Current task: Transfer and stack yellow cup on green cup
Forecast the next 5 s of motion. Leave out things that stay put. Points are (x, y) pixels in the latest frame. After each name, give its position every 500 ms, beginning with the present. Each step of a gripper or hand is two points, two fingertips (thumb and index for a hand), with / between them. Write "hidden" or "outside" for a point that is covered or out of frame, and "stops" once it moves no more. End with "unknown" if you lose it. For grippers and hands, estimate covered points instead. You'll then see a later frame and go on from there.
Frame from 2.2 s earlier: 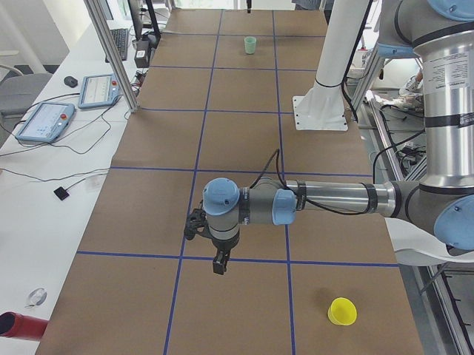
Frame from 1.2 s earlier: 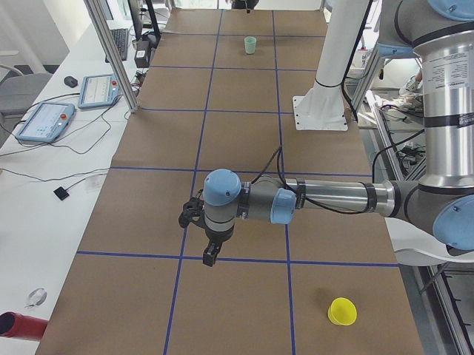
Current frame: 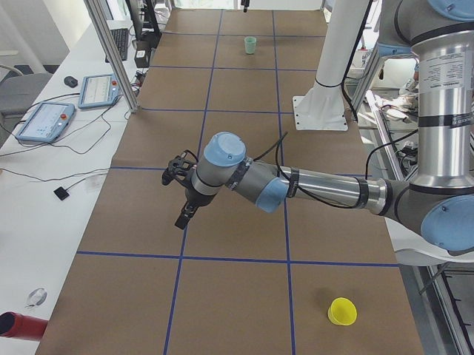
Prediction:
hand on the left: outside outside outside (26, 11)/(24, 16) (33, 17)/(34, 23) (39, 21)/(41, 27) outside outside outside outside (56, 57)/(59, 59)
hand on the right: outside outside outside outside outside (71, 16)/(76, 19) outside outside outside outside (50, 69)/(53, 74)
robot's left gripper: (180, 225)/(194, 203) (199, 230)/(203, 206) (223, 262)/(214, 239) (248, 288)/(227, 268) (289, 315)/(255, 307) (325, 310)/(290, 317) (320, 272)/(294, 287) (331, 274)/(310, 292) (335, 288)/(316, 307) (342, 287)/(326, 308) (346, 295)/(331, 317)

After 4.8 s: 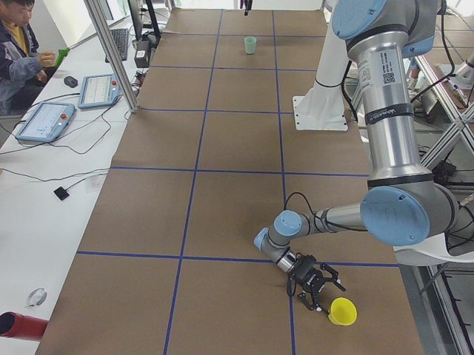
yellow cup: (342, 311) (343, 313) (344, 314) (339, 317) (328, 321) (317, 325) (287, 322) (234, 309) (181, 297) (171, 227) (161, 156)
hand on the left: (53, 54)/(56, 56) (61, 63)/(65, 66) (68, 72)/(75, 75) (72, 77)/(79, 80) stops
hand on the right: (44, 75)/(46, 81) (65, 57)/(68, 60) (86, 40)/(91, 40) (100, 31)/(105, 29) (107, 30)/(113, 28) (113, 29)/(121, 27) (117, 29)/(125, 27) (117, 30)/(125, 28) stops
robot's left gripper: (344, 292)/(329, 313) (349, 302)/(335, 325) (354, 308)/(342, 332) (355, 313)/(344, 333) (350, 312)/(338, 328) (342, 326)/(325, 339) (307, 337)/(285, 344) (247, 335)/(225, 333) (189, 315)/(173, 304) (139, 239)/(134, 224) (146, 164)/(150, 153)
robot's right gripper: (246, 16)/(242, 10) (246, 16)/(241, 10) (246, 16)/(241, 10) (246, 16)/(241, 10) (246, 16)/(241, 10) (245, 16)/(240, 10) (244, 16)/(239, 10) (243, 16)/(239, 10) (241, 16)/(237, 9) (235, 14)/(230, 8) (232, 14)/(226, 9)

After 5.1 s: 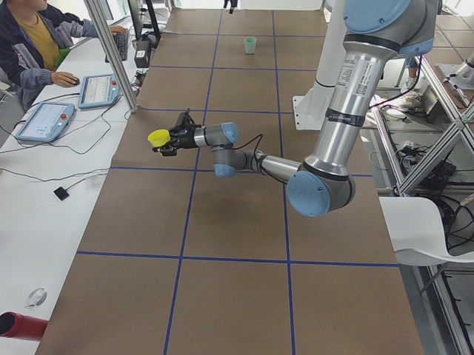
yellow cup: (159, 139) (190, 113) (220, 88) (225, 88) (231, 89) (236, 88) (238, 85) stops
hand on the right: (118, 32)/(127, 32) (118, 32)/(127, 32) (118, 32)/(127, 32) (118, 32)/(127, 32) (118, 32)/(127, 32) (118, 32)/(127, 32) (118, 32)/(127, 32) (114, 28)/(122, 28) (110, 25)/(116, 23) (105, 21)/(110, 18) (103, 28)/(108, 26)
robot's left gripper: (154, 148)/(159, 137) (190, 100)/(199, 92) (214, 89)/(226, 86) (228, 89)/(241, 87) (229, 90)/(242, 88) (230, 87)/(243, 85) (231, 84)/(245, 83) stops
robot's right gripper: (231, 15)/(226, 10) (226, 17)/(221, 13) (221, 25)/(216, 22) (221, 39)/(219, 40) (230, 59)/(231, 59) (241, 71)/(242, 70) (246, 72)/(246, 71) (244, 72)/(244, 71) (242, 75)/(243, 73) (240, 79)/(241, 77) (241, 82)/(241, 80)

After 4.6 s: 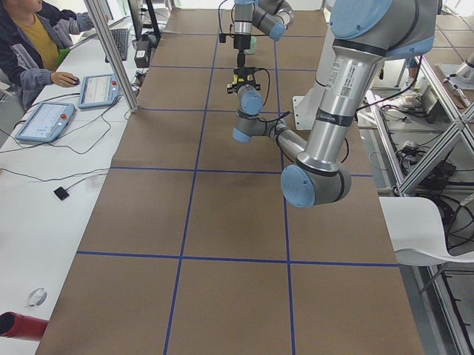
yellow cup: (241, 84) (240, 85) (240, 85) (238, 83) (229, 70) (220, 57) (212, 44) (211, 32) (216, 25) (225, 23) (236, 24)
hand on the right: (104, 21)/(110, 18) (103, 29)/(108, 27) (101, 37)/(106, 37) (100, 43)/(104, 44) stops
robot's left gripper: (234, 84)/(248, 83) (234, 84)/(248, 83) (234, 84)/(249, 82) (232, 86)/(250, 84) (227, 87)/(245, 85) (218, 93)/(236, 90) (197, 126)/(214, 122) (180, 161)/(196, 154) (172, 192)/(188, 181) (179, 226)/(191, 208) (189, 250)/(204, 229)
robot's right gripper: (240, 79)/(241, 78) (241, 82)/(241, 81) (241, 83)/(241, 83) (240, 83)/(240, 83) (232, 72)/(232, 72) (219, 56)/(219, 56) (213, 40)/(213, 40) (212, 28)/(212, 28) (216, 21)/(216, 21) (224, 18)/(224, 17) (235, 19)/(235, 19)

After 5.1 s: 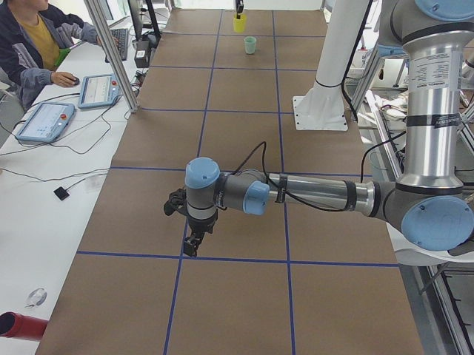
yellow cup: (239, 24) (246, 26) (250, 29) (250, 32) (250, 33) (250, 39) stops
hand on the right: (100, 43)/(104, 45) (101, 43)/(114, 42) (101, 43)/(117, 41) stops
robot's left gripper: (194, 254)/(209, 233) (197, 256)/(212, 235) (198, 255)/(213, 234) (199, 254)/(214, 233) (200, 255)/(215, 233) (200, 255)/(215, 234) (203, 257)/(217, 236) (204, 259)/(218, 238) (209, 262)/(221, 239) (214, 268)/(224, 242) (216, 265)/(222, 238)
robot's right gripper: (239, 20)/(239, 20) (248, 23)/(248, 23) (249, 26)/(249, 26) (250, 29)/(250, 29) (249, 30)/(249, 29) (248, 31)/(248, 30) (246, 29)/(243, 25) (243, 14)/(240, 8) (245, 4)/outside stops

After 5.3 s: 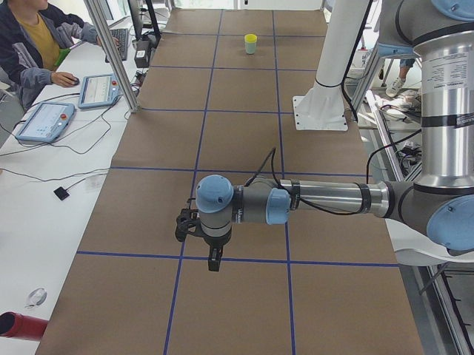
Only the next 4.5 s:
hand on the right: (101, 43)/(118, 41) (101, 43)/(118, 41) (101, 43)/(118, 41) (101, 43)/(118, 42) (102, 42)/(119, 41) (110, 32)/(121, 29) (117, 24)/(123, 21) (116, 27)/(125, 27) stops

